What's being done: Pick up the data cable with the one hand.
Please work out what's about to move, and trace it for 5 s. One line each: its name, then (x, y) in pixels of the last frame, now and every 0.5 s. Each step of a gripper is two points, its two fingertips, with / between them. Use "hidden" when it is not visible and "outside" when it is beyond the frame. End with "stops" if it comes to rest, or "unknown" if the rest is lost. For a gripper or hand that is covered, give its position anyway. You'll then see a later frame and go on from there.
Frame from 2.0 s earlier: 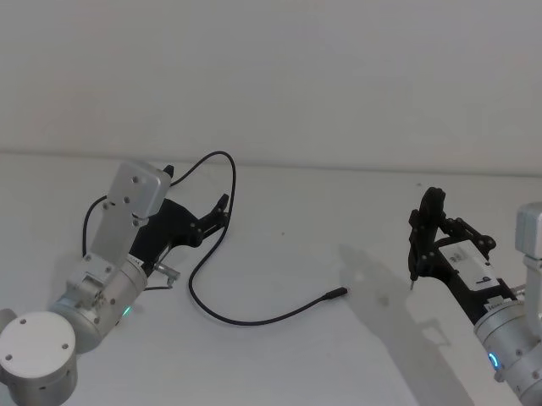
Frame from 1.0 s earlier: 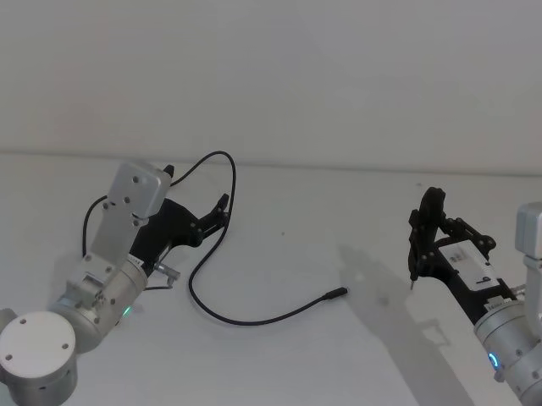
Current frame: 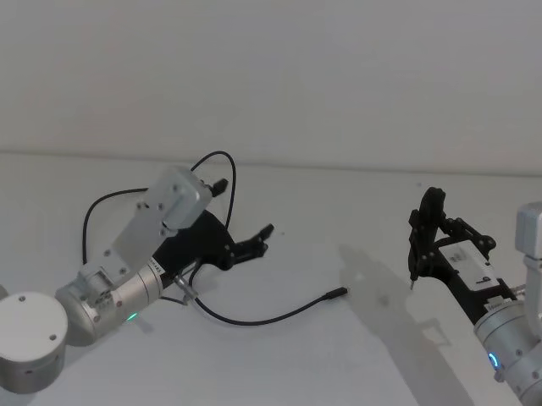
black data cable: (215, 238) (215, 238) (215, 238) (215, 238) (215, 238) (215, 238) (215, 238) (213, 235) (205, 229) (207, 227) (210, 223)
black voltage tester pen: (424, 234) (424, 234) (424, 234) (424, 234) (424, 234) (424, 234) (424, 234) (424, 234) (424, 234) (424, 223) (423, 203)
robot's left gripper: (226, 184)/(269, 229) (256, 217)/(286, 271) (261, 247)/(285, 302) (263, 261)/(286, 314) (263, 267)/(287, 318) (267, 271)/(290, 322) (266, 274)/(290, 323) (270, 285)/(284, 313) (272, 295)/(276, 302) (272, 296)/(274, 300) (285, 275)/(287, 279)
robot's right gripper: (416, 210)/(432, 207) (416, 210)/(432, 207) (416, 210)/(432, 207) (416, 210)/(432, 207) (416, 210)/(432, 207) (416, 210)/(432, 207) (416, 210)/(432, 207) (416, 210)/(432, 207) (416, 210)/(432, 207) (416, 209)/(432, 206) (416, 178)/(432, 174)

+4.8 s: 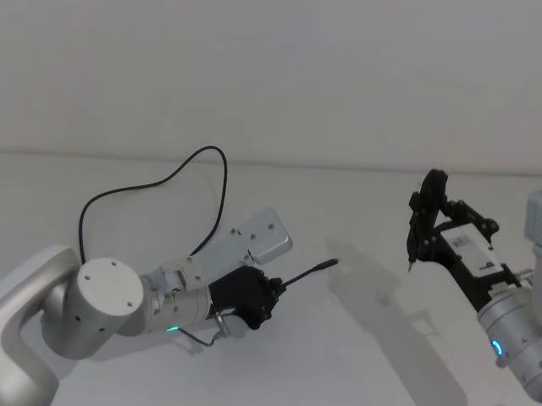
black data cable: (207, 226) (214, 219) (216, 218) stops
black voltage tester pen: (424, 217) (421, 182) (416, 171) (411, 161) (404, 156) (398, 156) stops
robot's left gripper: (278, 285)/(280, 289) (293, 263)/(295, 267) (298, 255)/(300, 259) stops
robot's right gripper: (417, 192)/(433, 188) (413, 157)/(430, 153) (412, 142)/(429, 138) (406, 134)/(422, 130) (396, 132)/(412, 128) (390, 132)/(405, 127) stops

